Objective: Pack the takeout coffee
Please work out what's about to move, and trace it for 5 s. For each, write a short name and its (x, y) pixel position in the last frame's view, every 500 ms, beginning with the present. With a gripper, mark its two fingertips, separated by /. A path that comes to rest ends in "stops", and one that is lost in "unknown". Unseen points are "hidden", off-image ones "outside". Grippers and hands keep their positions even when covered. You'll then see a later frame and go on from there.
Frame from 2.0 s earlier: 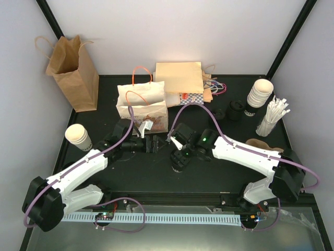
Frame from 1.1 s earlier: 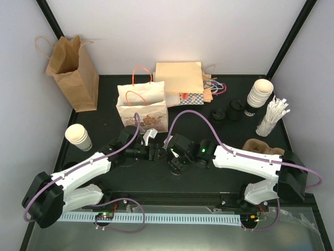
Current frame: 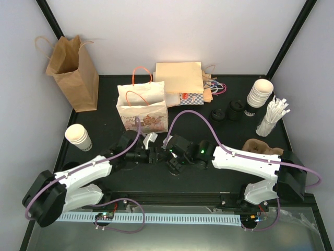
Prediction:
robot's left gripper: (164, 157)/(168, 157) (162, 159)/(165, 158) (164, 159)/(166, 159) (163, 159)/(166, 158) (164, 158)/(168, 156) (165, 158)/(169, 156) (164, 157)/(169, 156) (164, 156)/(170, 155) (165, 156)/(171, 155) (166, 150)/(173, 149) (154, 141)/(161, 140)
robot's right gripper: (169, 164)/(178, 154) (168, 164)/(178, 154) (168, 164)/(178, 154) (168, 165)/(177, 154) (169, 164)/(178, 154) (170, 164)/(179, 154) (170, 164)/(180, 153) (169, 164)/(181, 153) (169, 166)/(182, 153) (169, 166)/(184, 152) (173, 162)/(189, 150)

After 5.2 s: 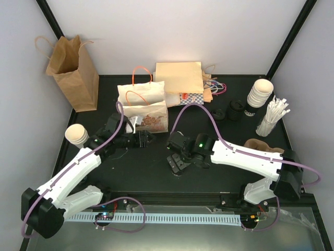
white paper bag with orange handles: (142, 108) (142, 108) (142, 108) (142, 108) (142, 108) (142, 108) (142, 108) (143, 108) (148, 110) (154, 123) (156, 132)
black lidded coffee cup with white lettering: (176, 165) (176, 165) (176, 165) (176, 165) (176, 165) (176, 163) (178, 151) (188, 127) (186, 112) (182, 106) (173, 115)
robot's left gripper: (147, 140)/(155, 138) (144, 140)/(152, 139) (143, 141)/(151, 140) (142, 141)/(151, 140) (142, 142)/(150, 141) (137, 141)/(147, 140) (106, 116)/(118, 114) (108, 96)/(122, 94) (123, 102)/(123, 102) (133, 113)/(133, 113) (136, 120)/(136, 120)
robot's right gripper: (172, 163)/(189, 152) (172, 168)/(187, 157) (170, 168)/(185, 156) (171, 167)/(184, 156) (171, 166)/(183, 156) (172, 165)/(184, 155) (173, 152)/(186, 143) (183, 126)/(198, 119) (186, 117)/(202, 110) (185, 109)/(200, 99) (181, 121)/(192, 109)

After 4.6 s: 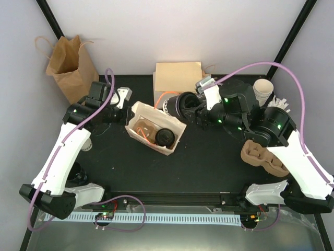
white paper bag with orange handles: (156, 128) (157, 133) (155, 138) (153, 147) (153, 156) (157, 157) (159, 158) (158, 157) (157, 159) (162, 152) (166, 144)
black lidded coffee cup with white lettering: (181, 106) (170, 118) (167, 131) (164, 151) (166, 161) hidden hidden hidden hidden hidden hidden
black lidded coffee cup: (165, 138) (169, 140) hidden hidden hidden hidden hidden hidden hidden (179, 146) hidden
brown pulp cup carrier: (153, 133) (156, 136) (156, 140) (156, 148) (157, 152) (158, 154) (159, 156) (159, 155) (159, 158) (161, 152) (167, 143)
robot's left gripper: (133, 115)/(133, 115) (137, 120)/(137, 120) (136, 126)/(136, 126) (128, 130)/(138, 130) (124, 123)/(136, 125) (141, 141)/(147, 155) (140, 133)/(150, 149) (149, 140)/(153, 150) (151, 141)/(151, 141) (152, 132)/(152, 132) (152, 130)/(152, 130)
robot's right gripper: (184, 111)/(198, 101) (177, 124)/(188, 112) (169, 135)/(180, 123) (164, 156)/(172, 141) (167, 167)/(174, 151) (175, 166)/(182, 150) (175, 165)/(182, 149) (174, 165)/(182, 149) (170, 162)/(178, 147) (165, 165)/(174, 150) (171, 149)/(182, 138)

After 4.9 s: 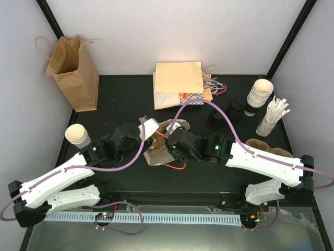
white paper bag with orange handles: (166, 143) (169, 151) (173, 151) (176, 151) (177, 150) (175, 151) (173, 150) (172, 147) (170, 145) (167, 145) (163, 145)
black lidded coffee cup: hidden (181, 140) (183, 142) (186, 144) (188, 144) (189, 145) hidden hidden hidden hidden hidden
brown pulp cup carrier: (167, 143) (170, 144) (171, 146) (173, 147) (174, 147) (173, 147) hidden hidden hidden hidden hidden
robot's left gripper: (151, 128)/(151, 128) (157, 134)/(158, 135) (153, 134)/(160, 141) (158, 135)/(165, 144) (155, 138)/(161, 152) (160, 143)/(164, 156) (168, 144)/(169, 151) (167, 142)/(167, 142) (169, 142)/(169, 142) (163, 148)/(163, 148) (161, 132)/(161, 132)
robot's right gripper: (171, 148)/(183, 137) (170, 162)/(181, 150) (173, 163)/(184, 151) (173, 161)/(184, 149) (174, 160)/(185, 148) (173, 158)/(185, 146) (173, 157)/(184, 145) (175, 155)/(188, 143) (178, 153)/(190, 142) stops

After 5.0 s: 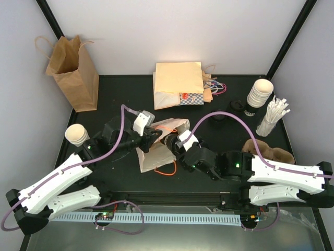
white paper bag with orange handles: (163, 145) (165, 144) (168, 145) (170, 146) (170, 148) (168, 147) (168, 148) (167, 148) (164, 149) (162, 150) (161, 151)
black lidded coffee cup with white lettering: (172, 142) (170, 147) (167, 150) (162, 151) (158, 154) (156, 152) (156, 153) (154, 154) (152, 154) (151, 155) (149, 157)
black lidded coffee cup: hidden hidden (175, 138) (175, 138) (174, 141) (174, 139) (174, 140) (174, 140) (173, 141) (172, 143) (171, 146)
robot's left gripper: (161, 132)/(161, 132) (162, 132)/(162, 132) (164, 132)/(164, 132) (162, 131)/(162, 131) (159, 135)/(159, 135) (157, 137)/(157, 137) (157, 137)/(157, 137) (154, 136)/(157, 138) (128, 122)/(146, 126) (117, 127)/(135, 125) (133, 125)/(141, 123)
robot's right gripper: (176, 152)/(189, 141) (170, 156)/(182, 144) (167, 160)/(177, 147) (164, 163)/(174, 150) (157, 163)/(167, 151) (155, 157)/(166, 146) (155, 158)/(168, 151) (152, 158)/(165, 152) (150, 159)/(162, 152) (149, 160)/(160, 151) (147, 161)/(157, 150)

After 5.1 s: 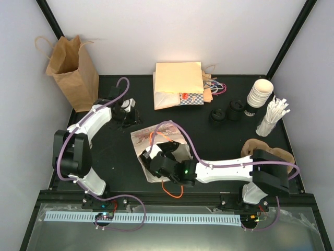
white paper bag with orange handles: (161, 152) (158, 156) (158, 157) (158, 158) (158, 158) (161, 159) (166, 166) (166, 163) (167, 158) stops
robot's left gripper: (135, 125)/(142, 123) (143, 130)/(148, 128) (145, 131)/(149, 130) (146, 133)/(149, 132) (146, 134)/(150, 133) (148, 139)/(152, 138) (155, 148)/(159, 148) (153, 147)/(161, 146) (148, 145)/(156, 143) stops
robot's right gripper: (147, 161)/(157, 151) (144, 164)/(153, 152) (147, 162)/(156, 151) (146, 162)/(154, 150) (147, 159)/(154, 147) (147, 159)/(153, 146) (153, 167)/(160, 154) (154, 167)/(162, 154) (153, 162)/(160, 149) (153, 163)/(160, 150) (154, 166)/(162, 153)

